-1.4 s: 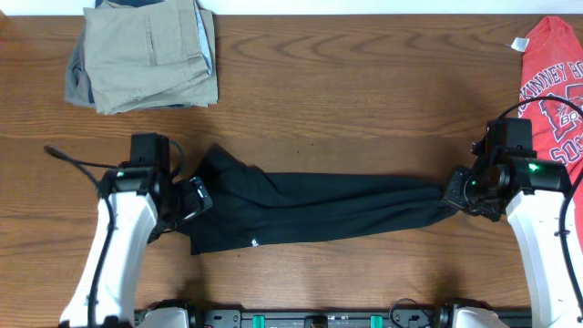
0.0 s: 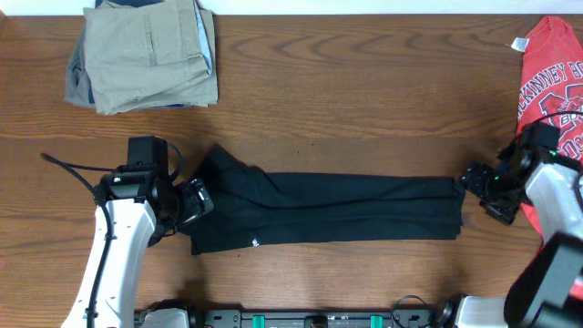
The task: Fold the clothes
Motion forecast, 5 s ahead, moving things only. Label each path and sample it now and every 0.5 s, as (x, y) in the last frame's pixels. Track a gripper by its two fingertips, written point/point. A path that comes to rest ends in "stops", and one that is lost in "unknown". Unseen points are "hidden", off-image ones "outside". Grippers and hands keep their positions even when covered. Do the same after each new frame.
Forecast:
black shirt: (312, 206) (313, 208) (314, 210) (310, 209) (301, 207) (294, 207) stops
robot's right gripper: (455, 187)/(486, 209) (436, 196)/(455, 210) (438, 216)/(438, 216) (468, 201)/(468, 201) (411, 186)/(411, 186) (367, 189)/(367, 189) (343, 202)/(346, 203) (329, 220)/(341, 220) (335, 195)/(373, 196) (338, 228)/(339, 228) (316, 236)/(317, 236)

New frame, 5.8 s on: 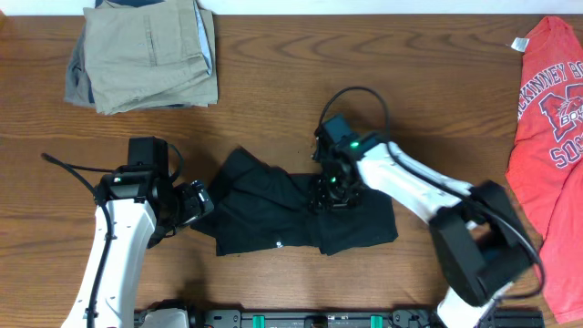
black shirt: (291, 207) (291, 207) (291, 207) (291, 207) (291, 207) (291, 207) (294, 207) (305, 208) stops
robot's right gripper: (310, 210)/(328, 209) (322, 207)/(322, 207) (324, 189)/(324, 189) (330, 181)/(331, 181) (325, 190)/(349, 190) (373, 179)/(380, 179) (367, 215)/(379, 215) (395, 210)/(411, 213) (369, 202)/(377, 203) (334, 220)/(342, 219) (352, 169)/(378, 172)

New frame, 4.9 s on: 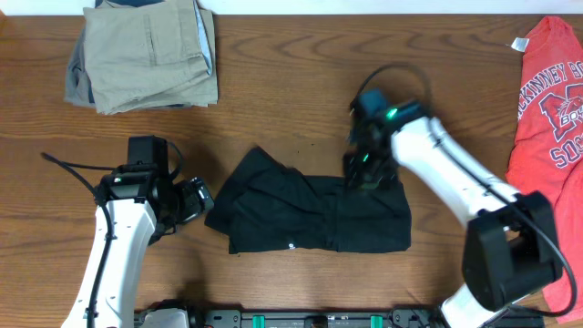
robot's left gripper: (165, 224)/(206, 203) (181, 206)/(220, 189) (185, 194)/(220, 178) (202, 204)/(233, 188) (226, 209)/(251, 193) (232, 209)/(257, 197) (224, 206)/(248, 191) (229, 207)/(254, 194) (235, 208)/(260, 197) (228, 208)/(250, 194) (244, 211)/(267, 201)
robot's right gripper: (347, 192)/(362, 193) (413, 139)/(458, 149) (427, 136)/(472, 149) stops

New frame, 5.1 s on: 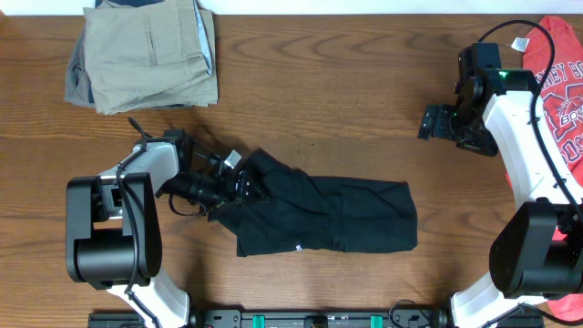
black shirt: (312, 210) (312, 210) (317, 209) (279, 203) (268, 198) (288, 200) (301, 203) (302, 206) stops
robot's left gripper: (244, 211)/(267, 201) (246, 208)/(265, 199) (255, 202)/(255, 201) (216, 203)/(217, 202) (193, 179)/(194, 178) (257, 181)/(258, 181) (309, 201)/(310, 201) (319, 207)/(334, 208) (320, 205)/(336, 206) (338, 210)/(351, 212) (362, 223)/(369, 225)

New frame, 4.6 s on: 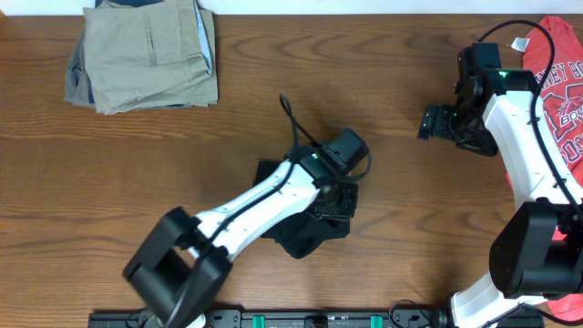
black shirt: (304, 207) (304, 208) (303, 208) (305, 210) (313, 217) stops
robot's left gripper: (339, 213)/(351, 215) (365, 226)/(372, 227) (327, 202)/(335, 204) (299, 207)/(306, 207) (341, 240)/(348, 240) (345, 236)/(347, 237) (319, 184)/(325, 185) (339, 189)/(345, 189) (353, 197)/(358, 198) (297, 173)/(338, 183) (215, 169)/(260, 167)

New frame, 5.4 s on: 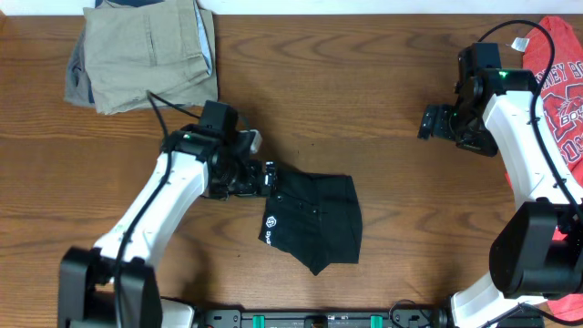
black shirt: (312, 218) (312, 218) (313, 218) (300, 194) (259, 123) (215, 64) (193, 50) (174, 38) (166, 39) (158, 39) (155, 40)
robot's left gripper: (244, 189)/(282, 191) (254, 209)/(288, 208) (280, 212)/(301, 211) (271, 210)/(273, 209) (245, 109)/(247, 109) (198, 41)/(200, 41) (178, 13)/(180, 12) (139, 27)/(142, 26) (68, 62)/(104, 38) (81, 21)/(85, 18) (115, 49)/(118, 48)

